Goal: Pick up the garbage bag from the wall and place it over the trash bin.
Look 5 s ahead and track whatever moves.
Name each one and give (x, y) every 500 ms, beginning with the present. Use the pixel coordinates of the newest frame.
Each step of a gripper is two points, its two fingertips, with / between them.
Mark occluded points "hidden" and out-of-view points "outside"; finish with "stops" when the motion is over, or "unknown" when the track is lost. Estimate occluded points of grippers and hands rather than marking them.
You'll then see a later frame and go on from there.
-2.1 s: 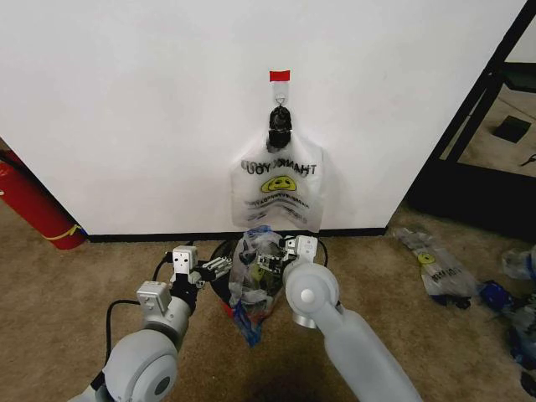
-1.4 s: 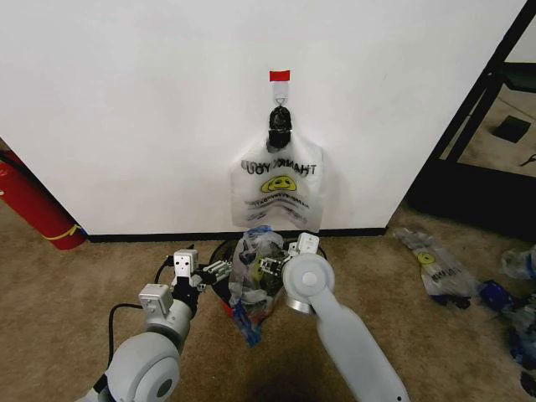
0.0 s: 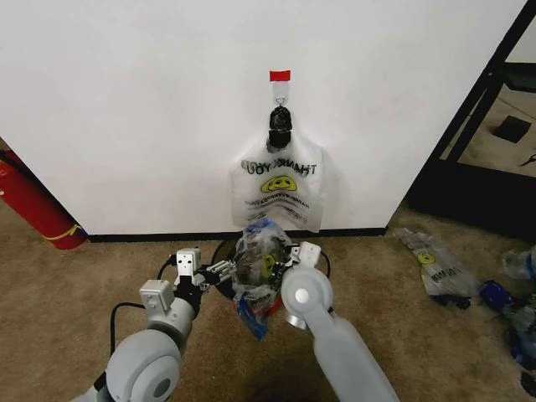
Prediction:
clear plastic bag with blue handles: (261, 272) (266, 274) (271, 276) (274, 279) (275, 281) (273, 277) (261, 279) (254, 281) (262, 275) (274, 273) (283, 271)
red trash bin with black rim: (252, 278) (254, 278) (255, 279) (260, 281) (262, 282) (262, 282) (257, 283) (255, 282) (264, 276) (277, 275) (287, 275)
robot's left gripper: (198, 248)/(233, 248) (218, 245)/(254, 249) (242, 241)/(274, 256) (240, 249)/(265, 266) (246, 258)/(255, 264) (244, 252)/(244, 252) (213, 247)/(213, 247) (189, 264)/(190, 264) (209, 280)/(209, 280) (202, 249)/(218, 254) (250, 281)/(281, 302)
robot's right gripper: (285, 266)/(284, 266) (298, 266)/(297, 266) (295, 270)/(295, 270) (299, 274)/(298, 273) (300, 276)/(299, 275) (300, 276)/(299, 276) (294, 276)/(294, 275) (296, 272)/(296, 272) (304, 262)/(303, 262) (317, 266)/(316, 265) (323, 266)/(322, 266)

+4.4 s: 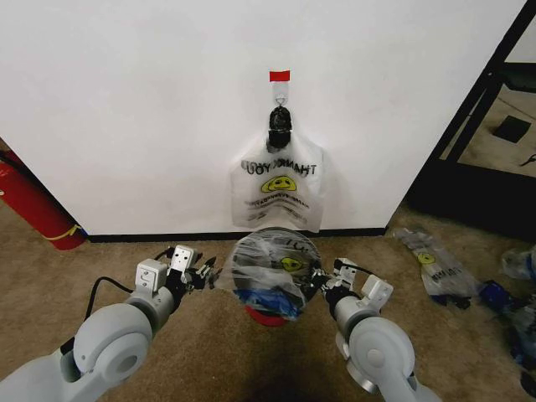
clear plastic bag with blue handles: (271, 274) (284, 271) (280, 271) (279, 270) (282, 266) (288, 264) (293, 265) (297, 266) (299, 266) (296, 269) (290, 269)
red trash bin with black rim: (275, 276) (288, 275) (283, 275) (282, 273) (285, 270) (292, 266) (296, 266) (301, 268) (302, 268) (299, 271) (292, 271)
robot's left gripper: (202, 255)/(213, 258) (243, 278)/(273, 297) (270, 285)/(293, 298) (282, 298)/(290, 303) (280, 298)/(280, 298) (280, 314)/(280, 314) (278, 320)/(278, 320) (273, 317)/(276, 319) (243, 303)/(264, 311) (261, 262)/(277, 268) (298, 262)/(299, 262)
robot's right gripper: (313, 265)/(312, 265) (324, 266)/(323, 266) (318, 266)/(318, 265) (318, 263)/(317, 263) (318, 262)/(318, 262) (334, 259)/(333, 258) (337, 261)/(337, 261) (340, 264)/(339, 263) (342, 263)/(341, 262) (336, 265)/(335, 264) (329, 264)/(328, 264)

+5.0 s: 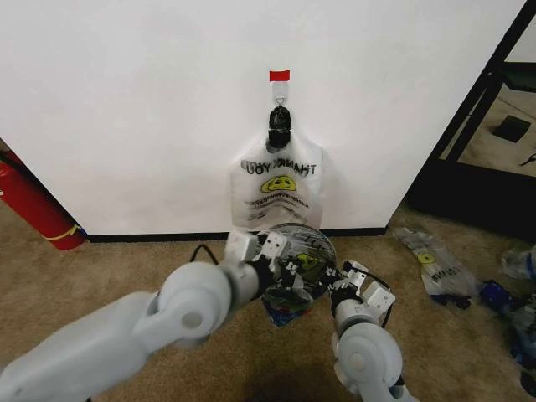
clear plastic bag with blue handles: (290, 269) (290, 269) (287, 268) (284, 266) (282, 266) (280, 264) (280, 263) (281, 262) (281, 261) stops
red trash bin with black rim: (292, 271) (292, 271) (289, 269) (287, 269) (284, 268) (282, 267) (284, 266) (284, 264) (283, 263) (283, 261) (281, 258)
robot's left gripper: (298, 262)/(299, 262) (304, 255)/(304, 255) (300, 258)/(300, 258) (302, 268)/(303, 268) (296, 264)/(296, 264) (294, 262)/(294, 262) (286, 262)/(286, 262) (289, 244)/(289, 244) (288, 242)/(288, 242) (288, 244)/(288, 244) (292, 253)/(292, 253)
robot's right gripper: (329, 264)/(328, 264) (329, 265)/(328, 264) (327, 261)/(326, 260) (325, 261)/(325, 261) (325, 261)/(324, 261) (321, 259)/(320, 259) (322, 259)/(321, 259) (324, 257)/(324, 257) (324, 256)/(323, 256) stops

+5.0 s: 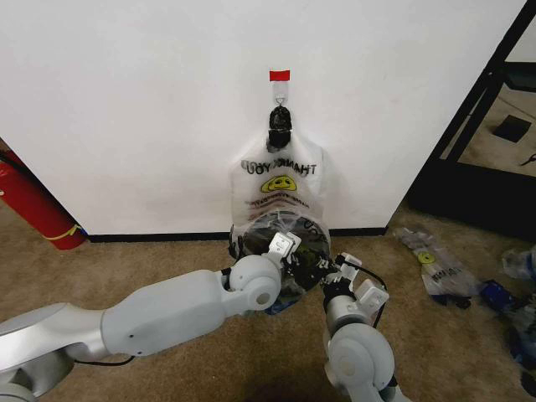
robot's left gripper: (292, 253)/(292, 253) (289, 251)/(289, 251) (287, 259)/(287, 259) (299, 245)/(299, 245) (305, 269)/(305, 269) (312, 276)/(312, 276) (314, 271)/(314, 271) (309, 274)/(309, 274) (310, 270)/(310, 270) (312, 267)/(312, 267) (311, 251)/(311, 251)
robot's right gripper: (321, 253)/(321, 253) (318, 251)/(317, 251) (316, 253)/(315, 253) (321, 251)/(320, 250) (326, 244)/(325, 244) (322, 244)/(322, 244) (321, 243)/(320, 243) (321, 243)/(320, 243) (322, 241)/(321, 241) (320, 243)/(319, 242) (322, 239)/(322, 239)

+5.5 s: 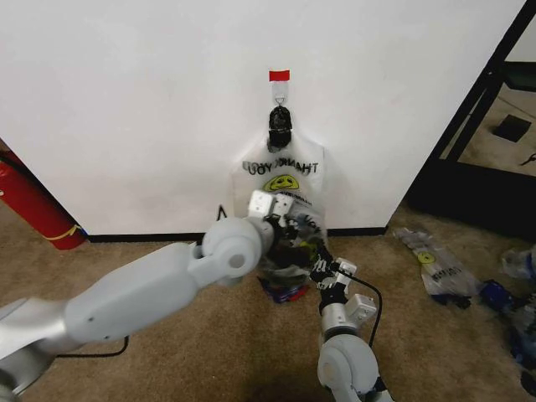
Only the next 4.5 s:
robot's left gripper: (294, 220)/(294, 221) (237, 203)/(252, 205) (159, 228)/(195, 228) (138, 245)/(178, 245) (150, 245)/(191, 246) (154, 249)/(195, 250) stops
robot's right gripper: (323, 249)/(322, 249) (328, 246)/(327, 245) (377, 242)/(376, 242) (414, 257)/(414, 257) (423, 263)/(422, 263) (425, 264)/(424, 264) stops

